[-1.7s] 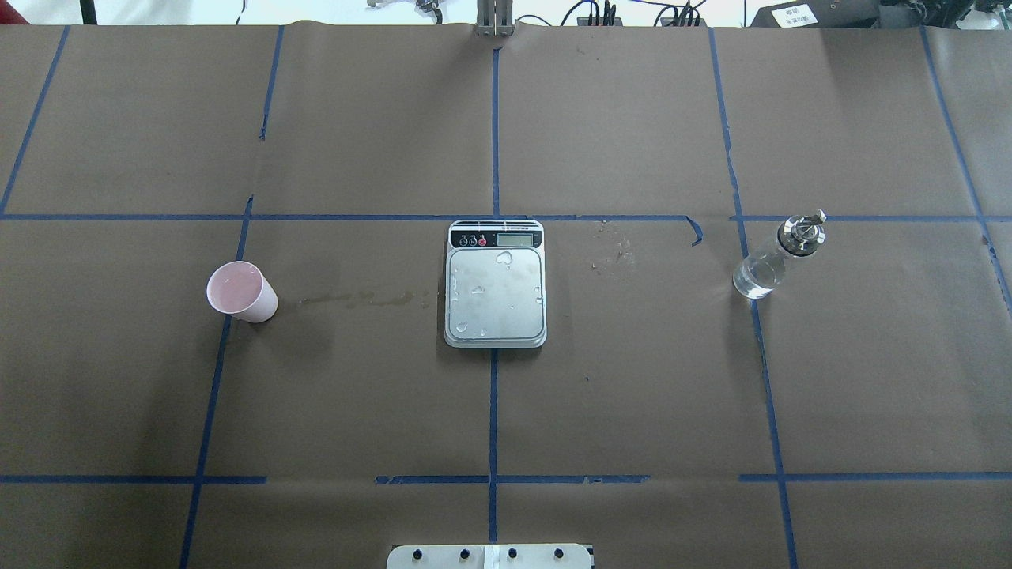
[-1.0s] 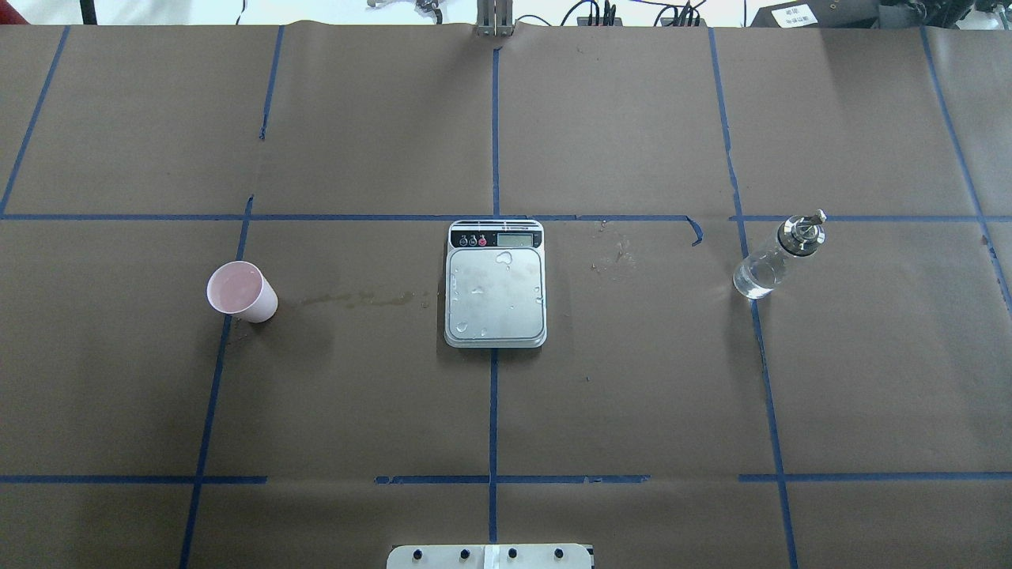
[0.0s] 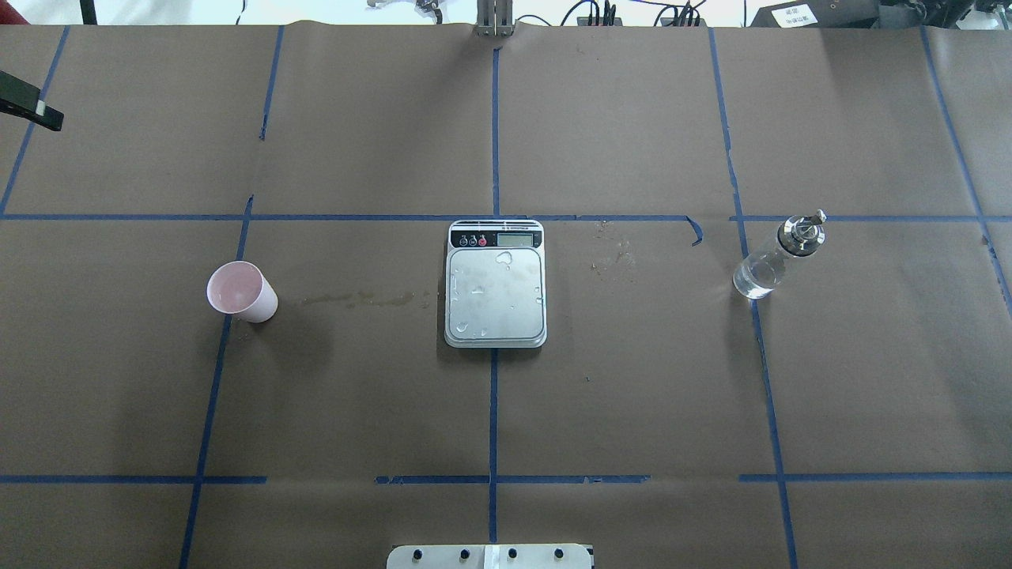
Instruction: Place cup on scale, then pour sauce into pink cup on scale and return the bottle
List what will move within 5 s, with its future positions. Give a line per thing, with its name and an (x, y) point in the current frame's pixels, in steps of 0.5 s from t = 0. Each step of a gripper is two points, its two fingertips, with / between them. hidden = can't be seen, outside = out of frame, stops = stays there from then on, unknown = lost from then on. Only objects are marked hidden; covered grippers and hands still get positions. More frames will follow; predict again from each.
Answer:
pink plastic cup: (242, 292) (242, 292) (242, 292) (242, 292) (242, 292) (242, 292) (246, 286) (259, 267) (279, 249) (399, 233) (475, 264)
robot's left gripper: outside/(59, 126) (98, 220)/(164, 209) (144, 266)/(208, 253) (156, 281)/(219, 269) (168, 291)/(230, 281) (179, 296)/(239, 287) (201, 300)/(231, 296) (226, 293)/(228, 292) (251, 250)/(253, 250) (364, 236)/(367, 236) (450, 275)/(452, 274)

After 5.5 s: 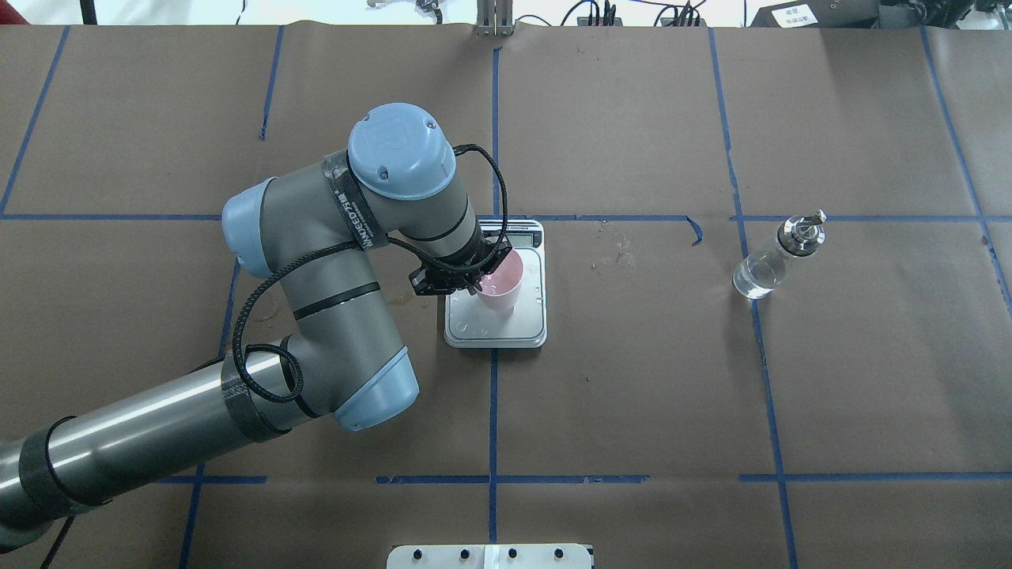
robot's left gripper: (473, 287)/(475, 286) (470, 285)/(472, 284) (468, 282)/(470, 281) (453, 285)/(486, 270) (421, 254)/(488, 227) (339, 186)/(413, 157) (245, 151)/(320, 125) (122, 127)/(202, 117) outside/(70, 129) outside/(7, 140) outside/(9, 145)
robot's right gripper: outside outside outside outside outside outside (958, 253)/outside (829, 300)/(906, 319) (774, 316)/(846, 329) (766, 296)/(833, 304) (752, 279)/(817, 286)

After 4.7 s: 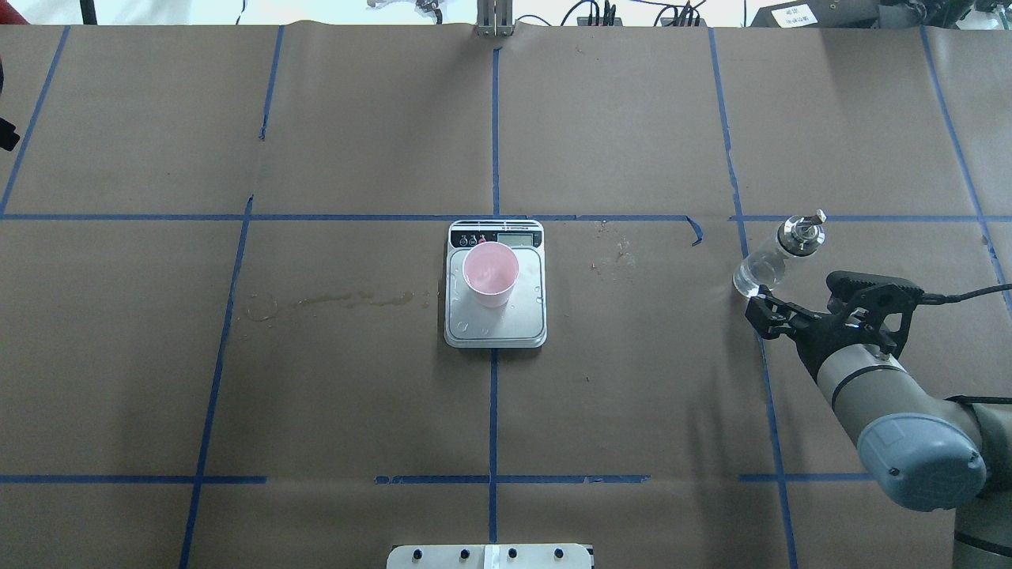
clear glass bottle with metal spout: (776, 259) (777, 259) (777, 258) (778, 258) (776, 231) (771, 199) (694, 196) (636, 218) (621, 221) stops
robot's left gripper: outside/(9, 142) outside/(8, 146) outside/(8, 145) outside/(9, 143) outside/(13, 138) outside/(11, 136) outside outside outside stops
robot's right gripper: (762, 290)/(828, 298) (751, 276)/(815, 282) (748, 265)/(812, 270) (742, 244)/(805, 250) (745, 225)/(789, 227) (740, 189)/(786, 182) (667, 191)/(715, 177) (620, 220)/(660, 195) (606, 218)/(632, 189) (607, 214)/(617, 185) (613, 213)/(615, 186)

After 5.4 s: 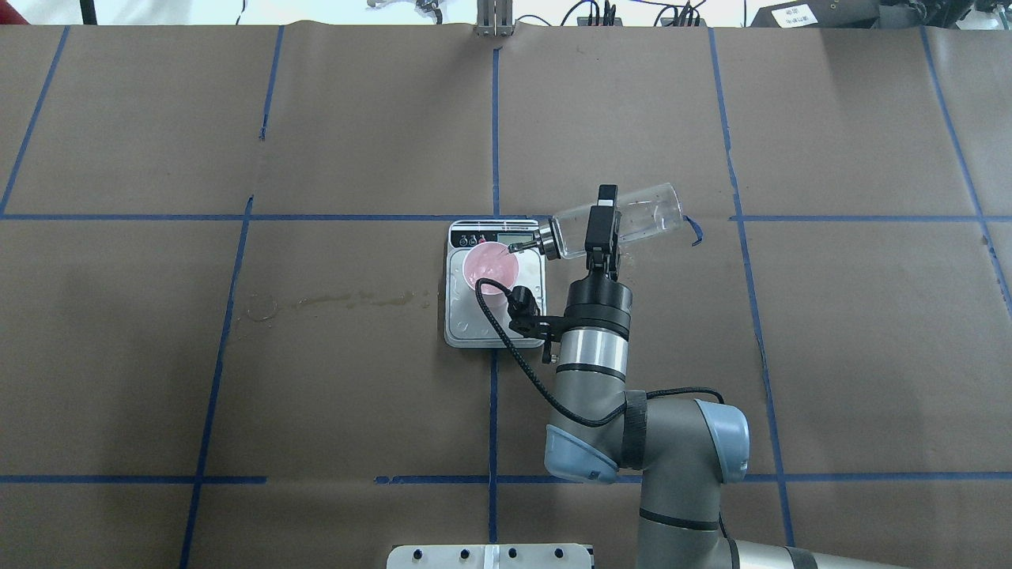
clear glass bottle with metal spout: (610, 223) (602, 218) (603, 217) (605, 222) (605, 231) (605, 238) (613, 234) (640, 228) (726, 223) (764, 233) (766, 238)
robot's right gripper: (610, 212)/(608, 186) (608, 204)/(595, 180) (609, 201)/(593, 179) (614, 210)/(605, 186) (609, 222)/(611, 196) (598, 230)/(612, 204) (578, 231)/(611, 208) (611, 215)/(655, 202) (706, 210)/(752, 204) (732, 224)/(775, 219) (733, 223)/(774, 219)

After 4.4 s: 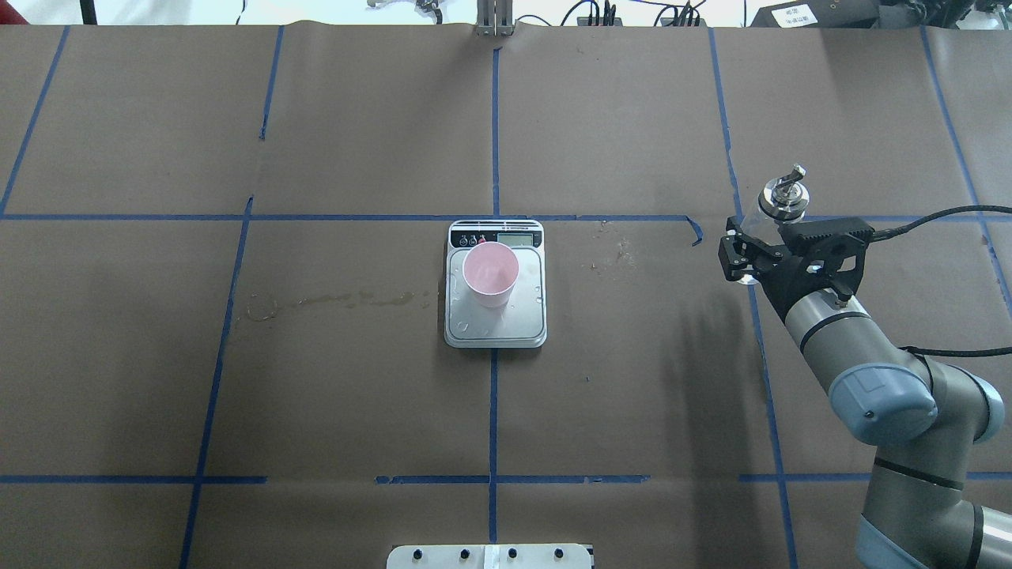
robot's right gripper: (731, 221)/(774, 216) (733, 224)/(774, 220) (739, 224)/(780, 220) (741, 228)/(782, 223) (736, 228)/(778, 223) (728, 232)/(787, 226) (742, 243)/(800, 235) (743, 260)/(800, 250) (763, 311)/(823, 296) (804, 329)/(867, 316) (891, 292)/(952, 282)

